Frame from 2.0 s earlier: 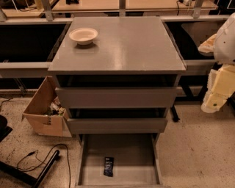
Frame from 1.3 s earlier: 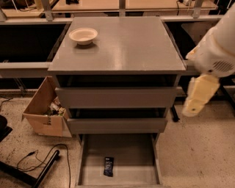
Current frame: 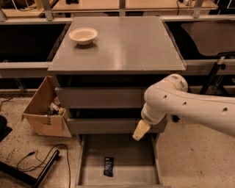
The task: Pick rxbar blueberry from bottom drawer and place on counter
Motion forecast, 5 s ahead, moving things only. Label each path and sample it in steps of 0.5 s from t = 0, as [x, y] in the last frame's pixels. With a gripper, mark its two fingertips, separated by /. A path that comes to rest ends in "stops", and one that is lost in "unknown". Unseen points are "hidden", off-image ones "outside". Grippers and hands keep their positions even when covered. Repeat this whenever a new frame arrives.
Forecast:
robot gripper: [136, 139]/[147, 105] [132, 141]/[144, 110] [125, 150]/[136, 121] [122, 160]/[135, 134] [121, 159]/[135, 137] [117, 160]/[132, 140] [109, 163]/[126, 147] [105, 165]/[122, 151] [101, 167]/[119, 154] [99, 170]/[117, 158] [99, 170]/[116, 159]

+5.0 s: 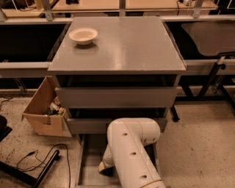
dark blue rxbar snack bar: [109, 167] [109, 167] [109, 167] [110, 166] [111, 164] [109, 163] [108, 157] [110, 151] [112, 136] [113, 124] [114, 124]
robot gripper: [99, 170]/[116, 159] [99, 171]/[116, 159] [99, 171]/[115, 160] [104, 169]/[114, 162] [105, 168]/[113, 163] [104, 166]/[112, 161] [102, 162]/[111, 155] [103, 155]/[113, 148] [105, 141]/[115, 134] [105, 128]/[117, 121] [107, 129]/[119, 122]

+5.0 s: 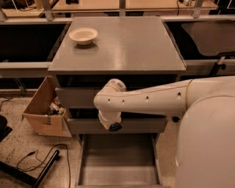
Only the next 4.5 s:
dark blue rxbar snack bar: [114, 124] [113, 119] [114, 103] [116, 74] [118, 44] [127, 48] [136, 51] [131, 52] [130, 56] [130, 57]
robot gripper: [107, 129]/[119, 122] [106, 123]/[118, 115] [106, 108]/[119, 100] [108, 79]/[122, 70] [109, 50]/[125, 40] [119, 51]/[133, 45] [129, 53]/[142, 50] [125, 54]/[138, 51] [121, 55]/[141, 51] [112, 45]/[151, 37]

